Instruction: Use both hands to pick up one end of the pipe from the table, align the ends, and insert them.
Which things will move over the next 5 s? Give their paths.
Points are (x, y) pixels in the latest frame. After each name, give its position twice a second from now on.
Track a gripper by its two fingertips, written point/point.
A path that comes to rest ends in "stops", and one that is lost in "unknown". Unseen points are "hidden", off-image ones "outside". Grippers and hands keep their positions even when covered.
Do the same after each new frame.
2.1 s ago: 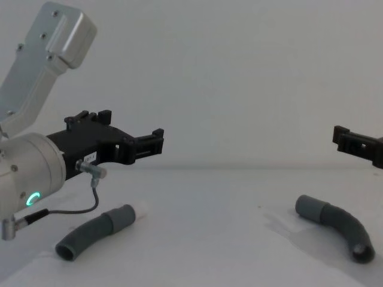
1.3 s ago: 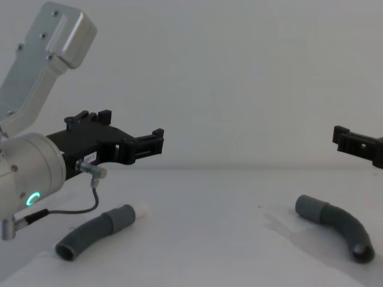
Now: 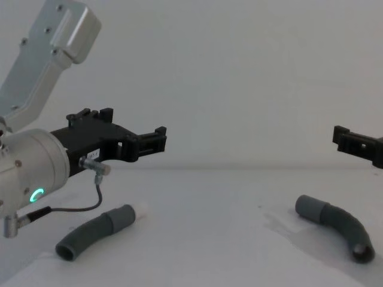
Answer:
robot's left gripper: (112, 113)/(162, 133) (114, 126)/(167, 149) (97, 140)/(150, 161) (91, 150)/(143, 164) (82, 170)/(131, 186) (74, 190)/(119, 213) (67, 206)/(113, 228) (56, 205)/(101, 224) (56, 203)/(100, 222) (60, 204)/(101, 225) (65, 206)/(105, 227)

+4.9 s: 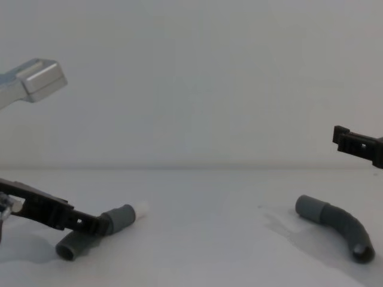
robot's left gripper: (64, 205)/(104, 227) (73, 208)/(111, 231) (84, 208)/(121, 230) (90, 210)/(127, 232) (91, 212)/(129, 233) (96, 217)/(127, 234) (98, 220)/(124, 235) (100, 221)/(122, 234) (101, 223)/(119, 234) (102, 224)/(117, 232) (103, 224)/(116, 232)
robot's right gripper: (335, 130)/outside (335, 130)/outside (335, 130)/outside (335, 130)/outside (335, 130)/outside (335, 130)/outside (335, 130)/outside (335, 130)/outside (328, 127)/(382, 116) (315, 136)/(370, 123) (310, 155)/(367, 143)

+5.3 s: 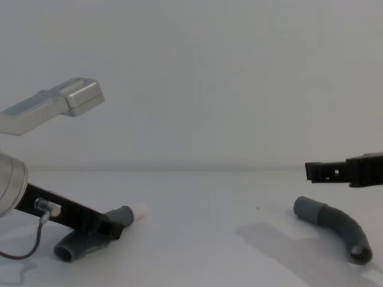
gray hose with white connector: (98, 230) (98, 230) (98, 230) (98, 230) (98, 230) (98, 230) (98, 230) (98, 230) (98, 230) (98, 230) (102, 214)
gray hose with open cuff: (337, 225) (337, 225) (337, 225) (337, 225) (337, 225) (337, 225) (337, 225) (336, 225) (330, 226) (329, 227) (323, 211)
robot's left gripper: (103, 224)/(116, 232) (103, 224)/(116, 232) (103, 224)/(116, 232) (103, 224)/(116, 232) (103, 224)/(116, 232) (103, 224)/(116, 232) (103, 224)/(116, 232) (103, 224)/(116, 232) (103, 224)/(116, 232) (103, 224)/(116, 232) (106, 212)/(119, 220)
robot's right gripper: (307, 167)/(362, 155) (307, 187)/(359, 172) (304, 202)/(353, 186) (303, 213)/(351, 198) (302, 220)/(350, 207) (300, 224)/(348, 211) (299, 223)/(347, 212) (303, 221)/(342, 213) (315, 219)/(331, 216) (320, 218)/(328, 216) (314, 206)/(323, 204)

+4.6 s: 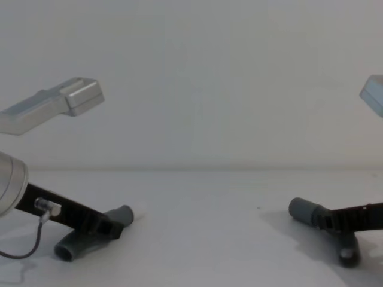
gray hose with white connector: (98, 230) (104, 210) (117, 154) (126, 108) (126, 96) (135, 82) (145, 79) (147, 99) (149, 114) (153, 121) (162, 123)
gray hose with open cuff: (329, 227) (322, 207) (319, 155) (317, 105) (323, 82) (325, 87) (325, 109) (325, 120) (326, 124) (325, 127) (327, 127)
robot's left gripper: (103, 224)/(116, 232) (109, 202)/(122, 210) (125, 145)/(138, 153) (132, 102)/(145, 110) (135, 89)/(145, 99) (146, 78)/(153, 89) (163, 73)/(167, 86) (165, 96)/(163, 111) (169, 112)/(165, 128) (172, 118)/(167, 135) (181, 121)/(177, 137)
robot's right gripper: (320, 218)/(328, 216) (312, 198)/(320, 196) (308, 147)/(316, 145) (307, 98)/(315, 95) (313, 69)/(319, 65) (315, 76)/(318, 70) (312, 104)/(312, 96) (314, 117)/(313, 107) (315, 121)/(314, 111) (314, 125)/(313, 115) (313, 125)/(312, 115)

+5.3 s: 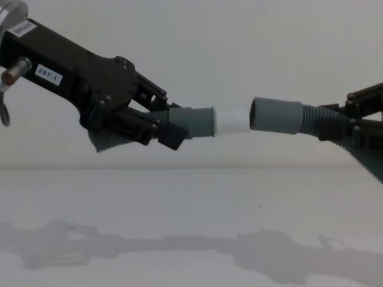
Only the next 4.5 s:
gray hose with white connector: (168, 125) (169, 127) (171, 130) (173, 130) (174, 132) (177, 133) (179, 131) (181, 131) (185, 131) (188, 131)
gray hose with open cuff: (329, 127) (334, 131) (340, 134) (343, 141) (342, 142) (340, 142) (338, 151) (339, 160) (342, 157) (343, 154)
robot's left gripper: (186, 123)/(183, 140) (188, 125)/(185, 142) (189, 128)/(186, 145) (191, 129)/(188, 146) (193, 131)/(189, 148) (195, 132)/(191, 149) (196, 128)/(193, 145) (200, 127)/(196, 145) (205, 129)/(200, 147) (208, 127)/(204, 145)
robot's right gripper: (315, 125)/(315, 116) (324, 129)/(323, 120) (326, 131)/(326, 122) (329, 139)/(328, 129) (329, 139)/(328, 129) (325, 136)/(324, 126) (323, 150)/(321, 140) (324, 158)/(322, 147) (324, 154)/(322, 143) (326, 151)/(324, 140)

